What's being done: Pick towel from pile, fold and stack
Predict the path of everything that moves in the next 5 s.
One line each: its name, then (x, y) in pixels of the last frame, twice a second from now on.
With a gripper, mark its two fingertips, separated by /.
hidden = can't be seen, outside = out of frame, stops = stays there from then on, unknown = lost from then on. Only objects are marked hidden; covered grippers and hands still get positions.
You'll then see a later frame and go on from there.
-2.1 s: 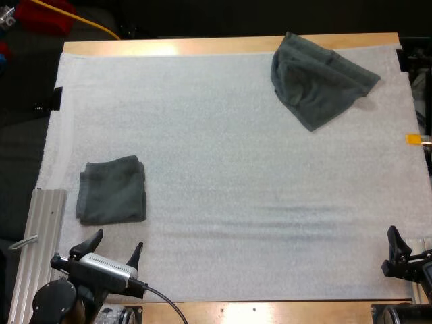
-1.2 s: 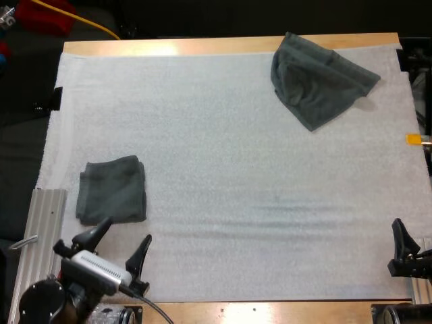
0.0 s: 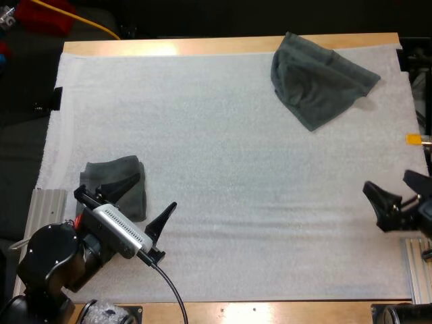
dark gray towel: (316, 79) (316, 79) (316, 79) (316, 79) (316, 79) (316, 79) (310, 78) (297, 77) (290, 116) (258, 153) (250, 185)
robot's left gripper: (140, 180)/(173, 204) (139, 179)/(172, 203) (139, 179)/(172, 202) (139, 179)/(172, 202) (139, 179)/(172, 202) (139, 179)/(172, 202) (138, 179)/(171, 202) (134, 172)/(169, 193) (142, 175)/(175, 198) stops
robot's right gripper: (367, 188)/(407, 168) (357, 137)/(392, 131) (343, 110)/(372, 118) (323, 94)/(349, 106) (306, 110)/(330, 124) (306, 104)/(327, 119) (315, 115)/(316, 116) (303, 91)/(304, 91) (289, 82)/(290, 82) (253, 124)/(254, 123) (273, 162)/(273, 162)

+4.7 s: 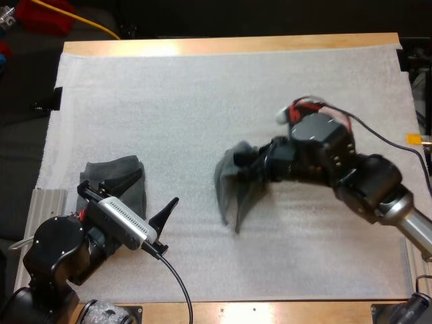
dark gray towel: (240, 182) (257, 188) (258, 189) (261, 189) (263, 190) (283, 185) (313, 178) (303, 203) (283, 201) (261, 193) (227, 204)
robot's left gripper: (142, 175)/(175, 198) (144, 176)/(176, 199) (159, 185)/(187, 207) (193, 196)/(214, 214) (204, 199)/(223, 213) (205, 200)/(223, 214) (205, 200)/(223, 214) (205, 200)/(223, 214) (183, 210)/(205, 228) (168, 232)/(190, 254) (167, 232)/(189, 254)
robot's right gripper: (240, 152)/(241, 151) (291, 173)/(291, 172) (310, 194)/(311, 193) (338, 187)/(339, 187) (339, 188)/(340, 187) (306, 154)/(307, 153) (335, 155)/(336, 154) (289, 181)/(290, 181) (253, 173)/(253, 172) (213, 167)/(214, 167) (184, 178)/(207, 156)

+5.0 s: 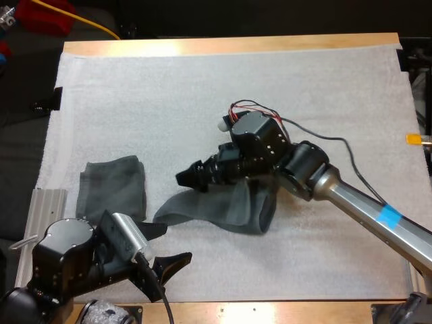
dark gray towel: (227, 204) (227, 204) (227, 204) (227, 205) (227, 205) (227, 205) (234, 196) (242, 141) (244, 167) (245, 193) (244, 197)
robot's right gripper: (184, 178)/(207, 156) (229, 203)/(254, 180) (232, 216)/(254, 200) (234, 215)/(253, 204) (237, 211)/(257, 200) (240, 204)/(250, 200) (239, 167)/(239, 167) (235, 102)/(236, 102) (255, 158)/(255, 158) (247, 231)/(247, 231) (206, 224)/(208, 223)

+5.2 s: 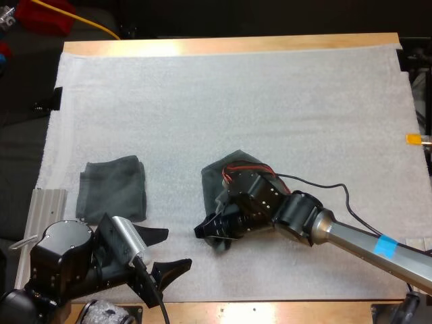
dark gray towel: (243, 198) (242, 200) (241, 202) (241, 202) (241, 201) (242, 200) (235, 185) (251, 196) (262, 200) (269, 203) (269, 203)
robot's right gripper: (199, 229)/(212, 219) (201, 221)/(227, 204) (224, 199)/(254, 187) (226, 209)/(256, 197) (234, 209)/(253, 202) (257, 203)/(258, 203) (244, 163)/(244, 163) (275, 179)/(276, 179) (315, 220)/(321, 217) (335, 223)/(349, 218) (342, 200)/(365, 201)

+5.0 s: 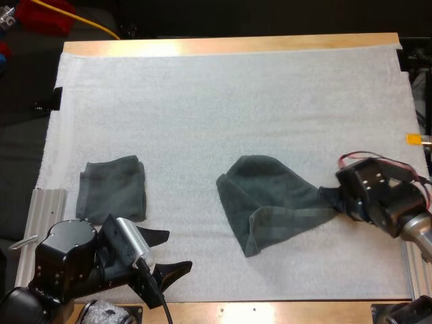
dark gray towel: (269, 203) (269, 203) (269, 203) (269, 203) (269, 203) (269, 203) (269, 203) (269, 203) (269, 203) (265, 205) (261, 206)
robot's left gripper: (168, 239)/(189, 262) (168, 239)/(189, 262) (168, 239)/(189, 262) (168, 239)/(189, 262) (174, 226)/(196, 246) (221, 220)/(243, 238) (248, 215)/(272, 229) (253, 217)/(274, 227) (266, 216)/(266, 217) (250, 196)/(250, 196) (237, 188)/(238, 189)
robot's right gripper: (342, 200)/(365, 201) (345, 191)/(366, 196) (337, 202)/(357, 207) (336, 203)/(351, 207) (343, 204)/(344, 204) (343, 204)/(344, 204) (343, 204)/(344, 204) (343, 204)/(344, 204) (344, 204)/(344, 204) (352, 181)/(353, 181) (362, 162)/(362, 162)

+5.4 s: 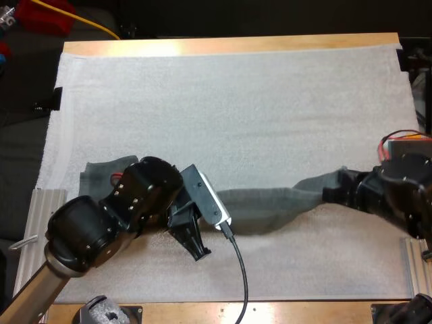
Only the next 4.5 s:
dark gray towel: (258, 208) (254, 235) (247, 220) (242, 205) (241, 194) (240, 189) stops
robot's left gripper: (211, 203)/(211, 203) (209, 226)/(209, 227) (200, 202)/(201, 202) (197, 168)/(197, 169) (200, 150)/(200, 150) (187, 133)/(196, 139) (164, 122)/(192, 139) (152, 151)/(186, 164) (133, 197)/(168, 206) (138, 230)/(169, 239)
robot's right gripper: (343, 172)/(344, 172) (348, 200)/(349, 199) (335, 191)/(335, 190) (310, 161)/(310, 161) (303, 142)/(304, 142) (279, 128)/(295, 128) (271, 133)/(307, 122) (293, 151)/(331, 135) (320, 174)/(362, 157) (345, 197)/(389, 179)

